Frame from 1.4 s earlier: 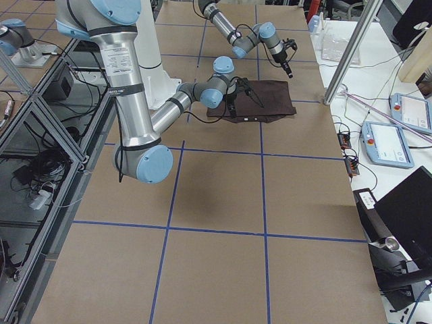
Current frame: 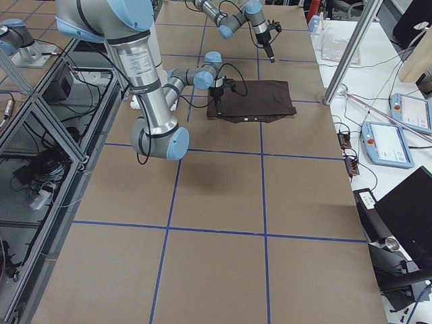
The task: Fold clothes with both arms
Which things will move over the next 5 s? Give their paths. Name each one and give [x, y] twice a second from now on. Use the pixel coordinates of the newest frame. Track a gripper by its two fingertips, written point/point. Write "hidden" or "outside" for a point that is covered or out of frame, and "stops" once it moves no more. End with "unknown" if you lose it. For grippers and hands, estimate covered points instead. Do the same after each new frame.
robot's left gripper: [269, 57]/[273, 63] [269, 57]/[272, 63] [269, 58]/[272, 63] [269, 58]/[272, 63] [269, 58]/[272, 63] [269, 58]/[272, 64] [269, 58]/[272, 64] [269, 58]/[272, 64] [256, 63]/[260, 68] [228, 70]/[234, 74] [210, 78]/[217, 84]
robot's right gripper: [217, 108]/[219, 117] [213, 111]/[216, 120] [212, 112]/[214, 121] [212, 114]/[214, 122] [214, 114]/[216, 123] [215, 116]/[218, 125] [217, 123]/[219, 131] [225, 119]/[227, 128] [232, 104]/[234, 115] [232, 99]/[235, 111] [232, 99]/[235, 111]

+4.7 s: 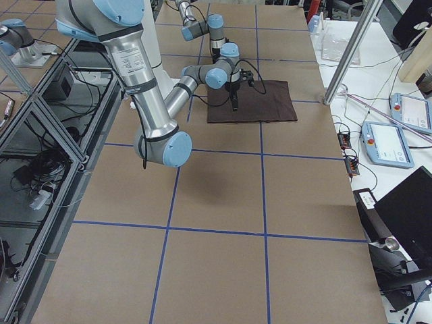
robot's left gripper: [218, 74]/[225, 79] [206, 80]/[213, 86] [206, 81]/[212, 86] [208, 82]/[211, 84] [210, 82]/[210, 83] stops
robot's right gripper: [232, 99]/[235, 111] [232, 99]/[235, 111] [232, 99]/[235, 111] [232, 99]/[234, 111] [232, 100]/[234, 112] [230, 101]/[232, 113] [223, 100]/[222, 112] [218, 102]/[213, 113] [217, 109]/[210, 119] [216, 112]/[208, 123] [215, 114]/[208, 123]

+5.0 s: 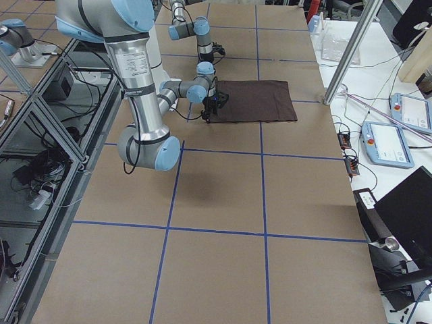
dark brown garment: [251, 102] [251, 102] [252, 101] [250, 100] [246, 98] [244, 98] [242, 98] [243, 98] [251, 99] [258, 100] [263, 101]
robot's left gripper: [211, 81]/[212, 81] [212, 80]/[212, 80] [211, 79]/[211, 79] [210, 78]/[211, 78] [202, 73]/[202, 73] [197, 70]/[197, 71] [208, 66]/[208, 66] [242, 64]/[242, 64] [266, 69]/[266, 69] [273, 69]/[273, 69] [283, 70]/[287, 72]
robot's right gripper: [214, 114]/[208, 123] [213, 116]/[210, 121] [212, 116]/[212, 117] [212, 113]/[212, 114] [202, 110]/[202, 110] [192, 106]/[192, 106] [214, 101]/[214, 101] [247, 101]/[247, 101] [266, 107]/[266, 108] [274, 108]/[273, 108] [280, 108]/[278, 110]

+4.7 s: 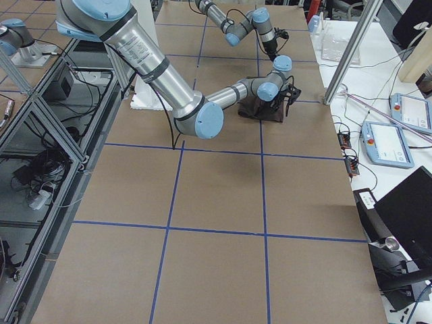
robot's left gripper: [278, 69]/[279, 69] [285, 68]/[290, 72] [285, 62]/[291, 66] [280, 52]/[284, 56] [279, 51]/[283, 56] [279, 51]/[283, 55] [280, 51]/[283, 55] [280, 51]/[283, 55] [280, 51]/[283, 55] [280, 50]/[283, 55] [282, 40]/[284, 45]
robot's right gripper: [277, 109]/[276, 109] [284, 105]/[278, 111] [284, 98]/[276, 109] [277, 96]/[272, 108] [270, 101]/[266, 112] [266, 104]/[262, 113] [263, 110]/[263, 110] [268, 108]/[268, 109] [277, 110]/[277, 111] [280, 113]/[279, 115] [293, 112]/[291, 124]

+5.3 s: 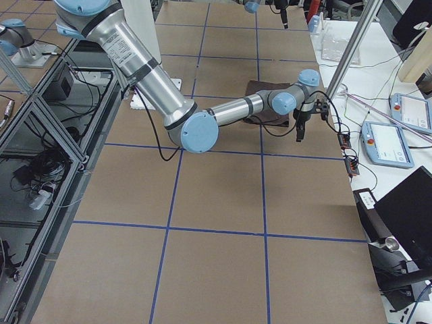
robot's left gripper: [286, 22]/[286, 28] outside/[276, 1] outside outside outside outside stops
robot's right gripper: [298, 129]/[298, 143] [292, 176]/[294, 195] [270, 193]/[269, 215] [260, 190]/[259, 212] [249, 202]/[249, 225] [241, 207]/[239, 231] [239, 205]/[236, 229] [234, 198]/[231, 222] [232, 202]/[229, 226] [229, 207]/[226, 231] [230, 206]/[227, 230]

